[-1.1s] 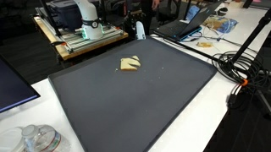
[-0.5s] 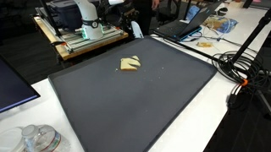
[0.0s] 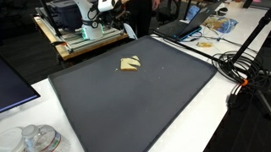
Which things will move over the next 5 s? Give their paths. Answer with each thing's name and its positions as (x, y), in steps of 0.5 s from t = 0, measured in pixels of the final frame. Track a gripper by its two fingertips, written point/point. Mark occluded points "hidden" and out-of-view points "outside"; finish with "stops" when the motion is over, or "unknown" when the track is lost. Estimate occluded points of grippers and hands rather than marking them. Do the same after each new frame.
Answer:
pale blue plastic scraper: (130, 31) (125, 35) (121, 41) (120, 47) (120, 55) (121, 62) (128, 61) (133, 52) (139, 44) (143, 34) (139, 27)
gripper: (126, 33)/(126, 33) (121, 36)/(122, 36) (117, 42)/(118, 41) (116, 47)/(117, 47) (118, 55)/(118, 55) (117, 61)/(118, 61) (122, 59)/(122, 59) (126, 51)/(126, 51) (131, 43)/(132, 43) (136, 35)/(137, 35) (133, 29)/(133, 29)

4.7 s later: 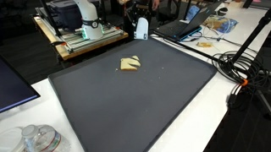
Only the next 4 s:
pale blue plastic scraper: (142, 29) (137, 25) (135, 26) (134, 31) (133, 32) (134, 32) (138, 32) (139, 29) (136, 24)
gripper: (135, 31)/(135, 31) (131, 28)/(132, 28) (131, 30)/(131, 30) (130, 34)/(131, 34) (131, 36)/(132, 35) (127, 35)/(128, 35) (132, 33)/(132, 33) (132, 31)/(132, 31) (124, 21)/(125, 21)

